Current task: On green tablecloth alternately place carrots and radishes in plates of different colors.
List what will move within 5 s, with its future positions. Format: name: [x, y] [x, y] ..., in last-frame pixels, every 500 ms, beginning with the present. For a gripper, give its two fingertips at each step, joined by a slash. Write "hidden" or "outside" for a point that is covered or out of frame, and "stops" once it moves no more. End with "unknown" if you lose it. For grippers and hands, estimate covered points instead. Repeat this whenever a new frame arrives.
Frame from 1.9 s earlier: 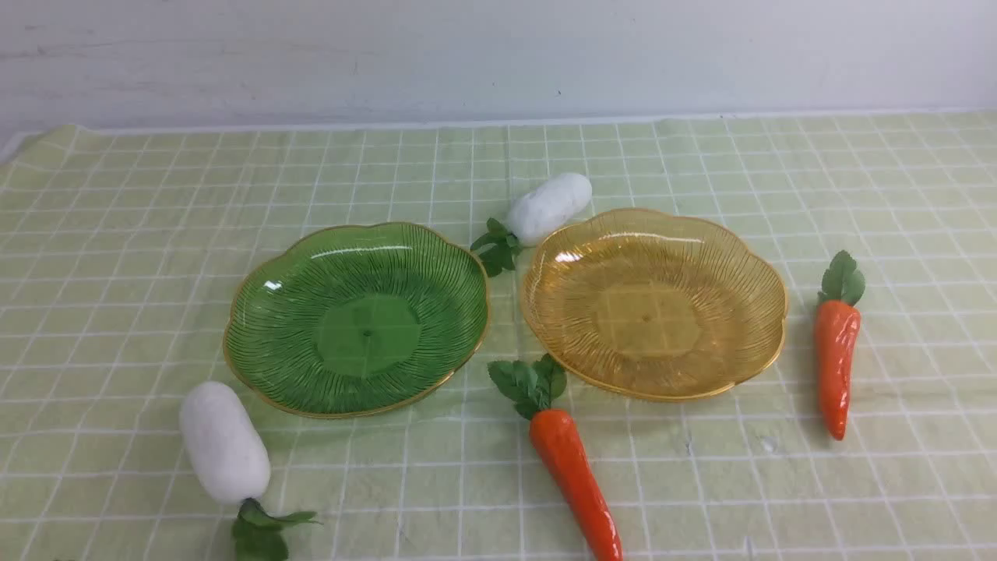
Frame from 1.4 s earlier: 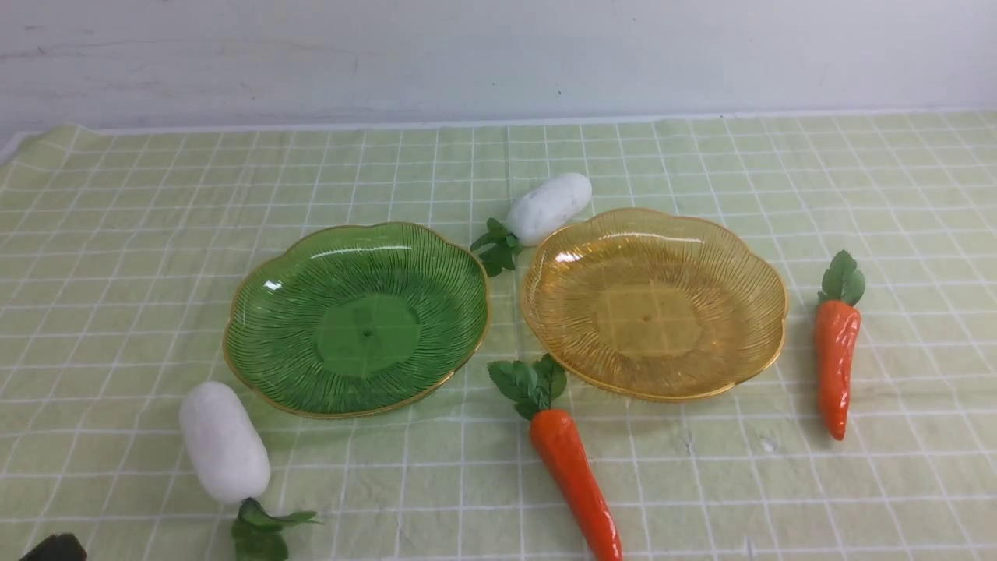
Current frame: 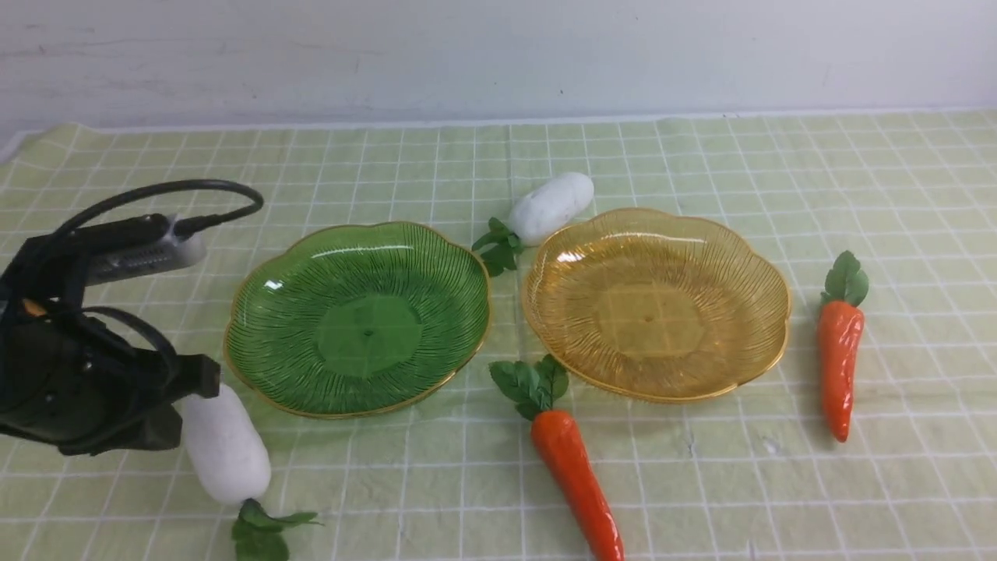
white radish with leaves: [234, 463] [234, 463] [217, 471] [272, 303] [307, 302] [337, 325] [347, 329] stops
white radish with leaves: [536, 218] [536, 218] [536, 218] [536, 218] [536, 218] [536, 218] [536, 218] [536, 218] [536, 215] [534, 209] [522, 172]
orange carrot with leaves: [559, 449] [559, 449] [559, 449] [559, 449] [554, 463] [651, 301] [689, 280] [681, 299] stops
robot's left gripper: [173, 433]/[173, 433] [181, 426]/[243, 415] [201, 480]/[255, 472] [241, 301]/[295, 304] [305, 297]/[351, 305] [319, 216]/[373, 225] [532, 126]/[537, 127] [506, 170]/[551, 191] [506, 199]/[549, 222] [517, 225]/[536, 235] [510, 177]/[510, 177]
robot's right gripper: outside [907, 435]/[907, 435] [737, 441]/[738, 440] [597, 510]/[641, 480] [576, 505]/[595, 495] [648, 366]/[667, 359] [707, 279]/[726, 281] [686, 314]/[736, 318] [683, 325]/[738, 328] [683, 327]/[738, 329] [691, 308]/[743, 308]

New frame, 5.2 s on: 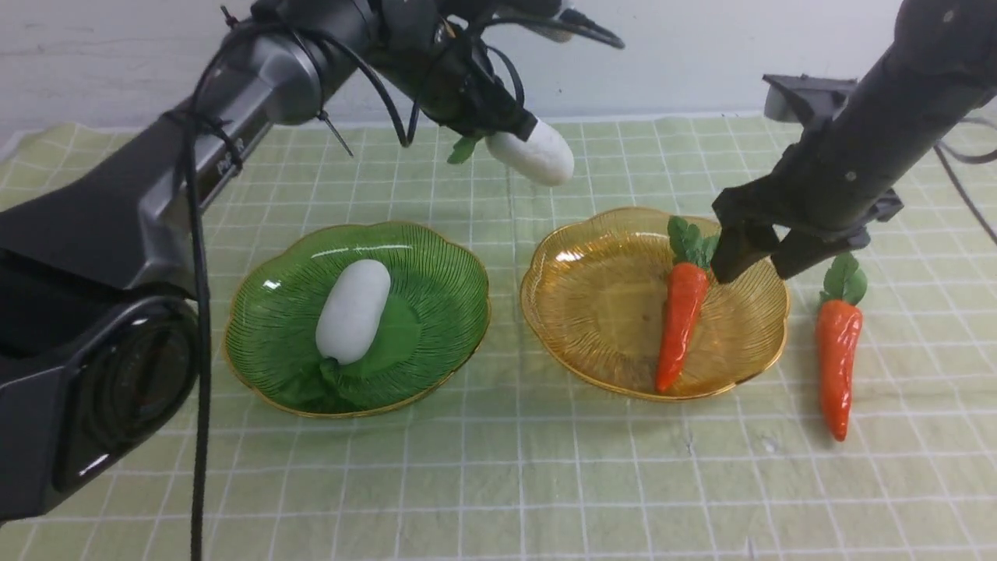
white radish with leaves: [517, 151] [393, 95] [260, 187] [253, 249] [277, 303] [291, 335] stops
orange carrot with leaves: [838, 340] [838, 340] [838, 340] [783, 308] [713, 267] [664, 258] [646, 296] [636, 296] stops
robot's left gripper: [498, 123]/[498, 123] [354, 45]/[354, 45] [200, 141]/[200, 141] [245, 185]/[245, 185] [238, 245]/[278, 247] [191, 125]/[207, 126] [33, 291]/[33, 291] outside outside outside outside
robot's right gripper: [720, 276]/[771, 273] [836, 245]/[861, 243] [845, 335]/[898, 339] [833, 369]/[867, 371] [729, 243]/[756, 251] [633, 266]/[683, 279] [748, 113]/[751, 113] outside outside outside outside

